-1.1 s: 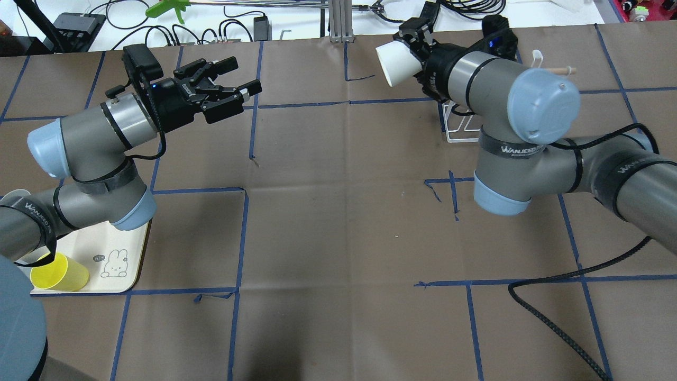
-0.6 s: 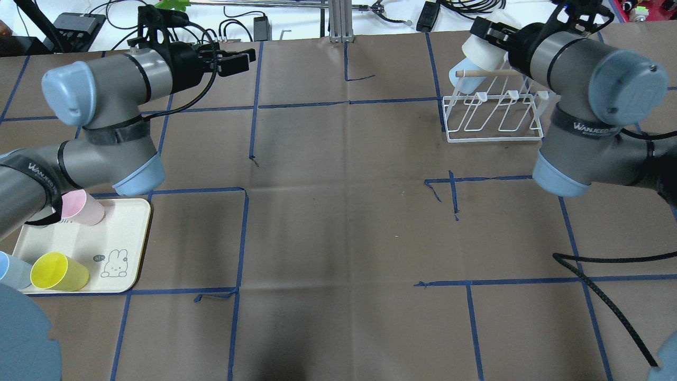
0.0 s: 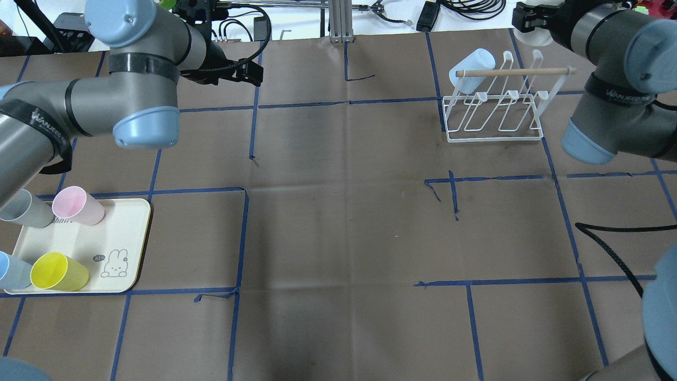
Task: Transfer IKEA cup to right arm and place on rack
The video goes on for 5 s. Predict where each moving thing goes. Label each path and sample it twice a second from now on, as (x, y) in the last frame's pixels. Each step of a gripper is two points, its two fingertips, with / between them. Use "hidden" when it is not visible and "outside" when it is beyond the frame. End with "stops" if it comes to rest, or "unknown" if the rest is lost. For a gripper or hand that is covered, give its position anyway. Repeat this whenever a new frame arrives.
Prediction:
white cup: (535, 28) (545, 28) (555, 28) (555, 30) (543, 36) (537, 44) (531, 59) (527, 68) stops
robot's left gripper: (217, 82)/(256, 83) (189, 113)/(235, 113) (174, 133)/(224, 134) (173, 135)/(223, 136) (172, 134)/(222, 135) (170, 131)/(221, 132) (169, 129)/(220, 130) stops
robot's right gripper: (521, 7)/(554, 2) (550, 7)/(582, 2) (547, 16)/(577, 11) (539, 20)/(569, 16) (526, 25)/(555, 20) (521, 35)/(549, 31) (522, 39)/(551, 34) (522, 37)/(561, 31) (527, 30)/(568, 26) (509, 44)/(552, 43) (483, 83)/(533, 88)

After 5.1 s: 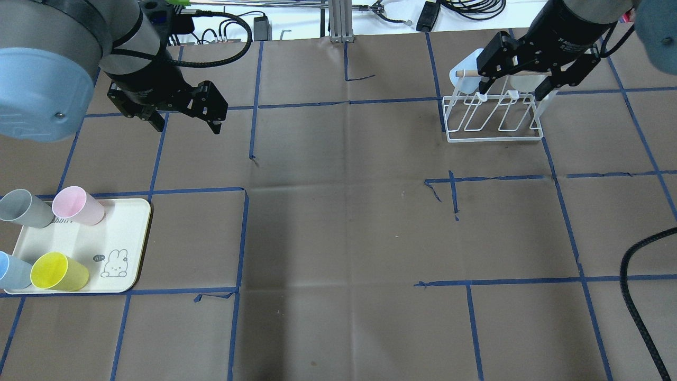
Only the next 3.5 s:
robot's right gripper: (483, 92)/(535, 99) (497, 134)/(557, 136) (464, 147)/(523, 145) (459, 148)/(517, 146) stops

